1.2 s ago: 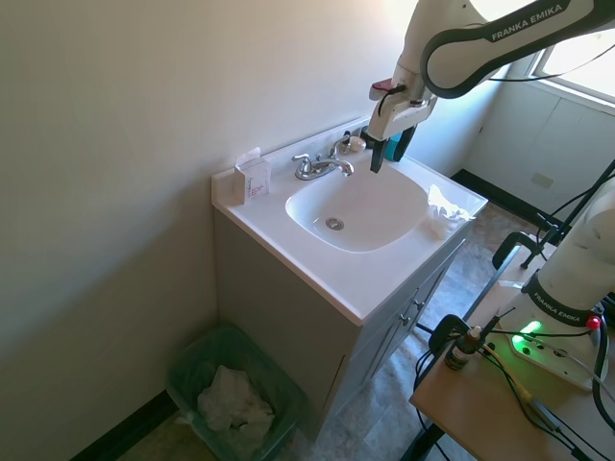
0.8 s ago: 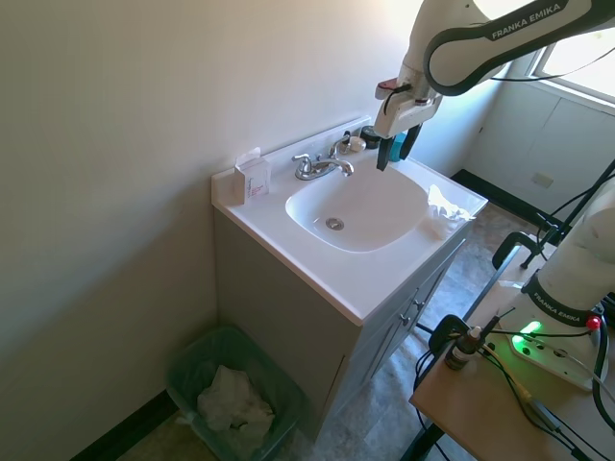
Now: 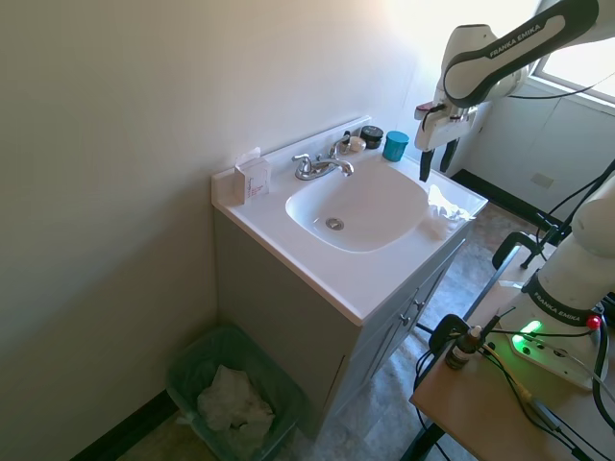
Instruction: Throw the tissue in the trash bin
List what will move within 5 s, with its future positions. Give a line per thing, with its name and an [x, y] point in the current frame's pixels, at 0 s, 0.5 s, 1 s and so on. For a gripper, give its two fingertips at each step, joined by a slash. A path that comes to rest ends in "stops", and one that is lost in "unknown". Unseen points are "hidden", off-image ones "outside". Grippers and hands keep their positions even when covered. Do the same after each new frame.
crumpled white tissue: [445, 213] [445, 213] [445, 213] [445, 214] [445, 211] [444, 205] [441, 191] [429, 178] [377, 177] [326, 211] [274, 244]
robot gripper: [423, 181]/[443, 171] [433, 196]/[453, 185] [433, 208]/[453, 197] [432, 213]/[448, 203] [433, 211]/[442, 204] [433, 205]/[438, 200] [428, 186]/[433, 183] [414, 169]/[418, 167] [358, 164]/[363, 161] [305, 197]/[310, 194] [252, 230]/[257, 226]

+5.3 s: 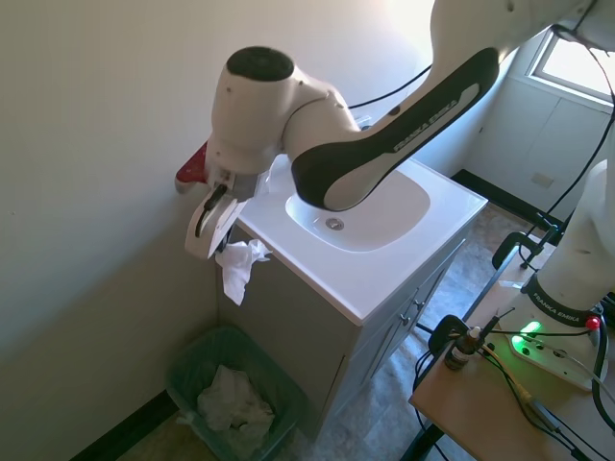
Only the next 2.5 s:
crumpled white tissue: [239, 266] [226, 301] [232, 378] [234, 392] stops
robot gripper: [217, 252]/[222, 248] [217, 269]/[226, 260] [212, 276]/[229, 258] [200, 236]/[225, 208] [229, 207]/[258, 180] [281, 186]/[310, 165]

